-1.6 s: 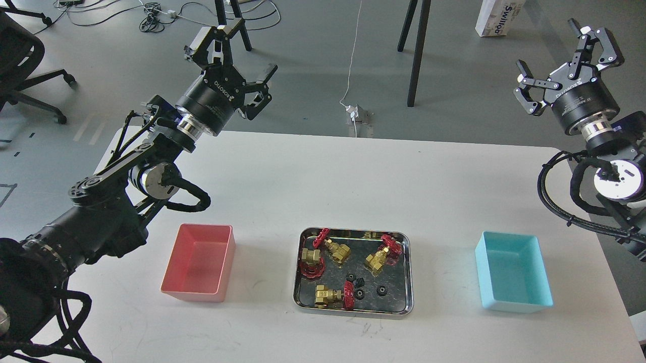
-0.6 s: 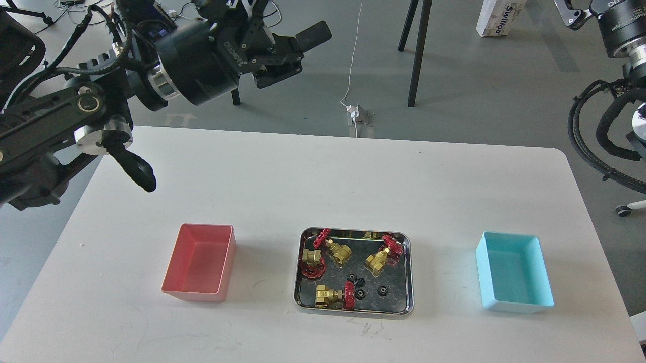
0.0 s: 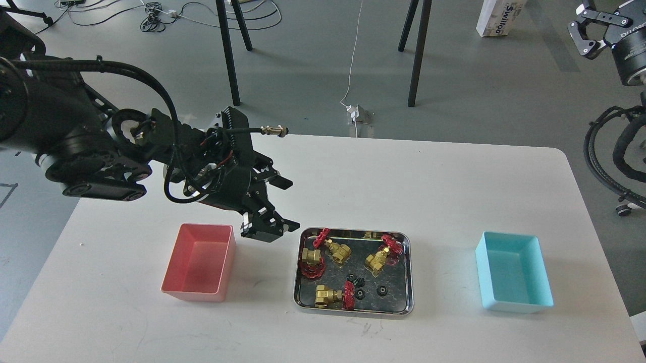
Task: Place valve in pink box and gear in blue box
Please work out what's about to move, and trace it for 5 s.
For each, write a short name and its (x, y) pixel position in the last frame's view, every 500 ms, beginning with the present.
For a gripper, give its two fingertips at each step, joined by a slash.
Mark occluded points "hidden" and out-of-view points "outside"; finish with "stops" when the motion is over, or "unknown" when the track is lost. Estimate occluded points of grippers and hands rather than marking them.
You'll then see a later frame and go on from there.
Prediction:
brass valve with red handwheel: (312, 263) (312, 263) (312, 263) (312, 263) (313, 262) (313, 260) (315, 254) (278, 229) (227, 207) (197, 247) (200, 247)
robot's left gripper: (288, 226)/(280, 189) (297, 257)/(290, 223) (308, 269)/(299, 237) (309, 272)/(301, 247) (307, 268)/(301, 248) (305, 263)/(301, 252) (309, 256)/(306, 248) (282, 243)/(279, 235) (216, 201)/(210, 195) (190, 250)/(184, 245) (192, 253)/(186, 248)
robot's right gripper: outside outside outside outside outside/(589, 1) outside/(587, 12) outside/(591, 16) outside outside outside outside/(558, 2)

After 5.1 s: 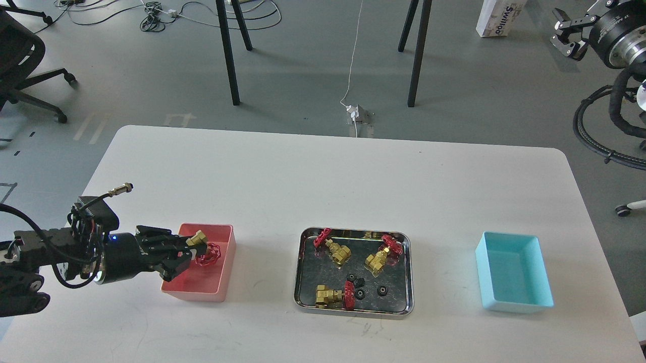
brass valve with red handwheel: (204, 248) (202, 259) (201, 270) (200, 278) (200, 278) (200, 278) (200, 278) (200, 278) (200, 278) (200, 278) hidden
robot's left gripper: (196, 254)/(189, 248) (200, 259)/(190, 250) (204, 232)/(189, 219) (240, 11)/(245, 50) outside/(364, 41) (352, 32)/(382, 80) (352, 39)/(381, 86) (350, 44)/(379, 91) (347, 52)/(376, 98) (346, 58)/(374, 103) (346, 61)/(373, 106)
robot's right gripper: outside/(558, 7) outside/(557, 17) outside/(556, 21) (462, 24)/(461, 70) (393, 229)/(426, 211) (401, 279)/(417, 261) (390, 302)/(405, 283) (372, 297)/(386, 279) (375, 298)/(388, 282) (376, 296)/(381, 291) (383, 244)/(386, 241)

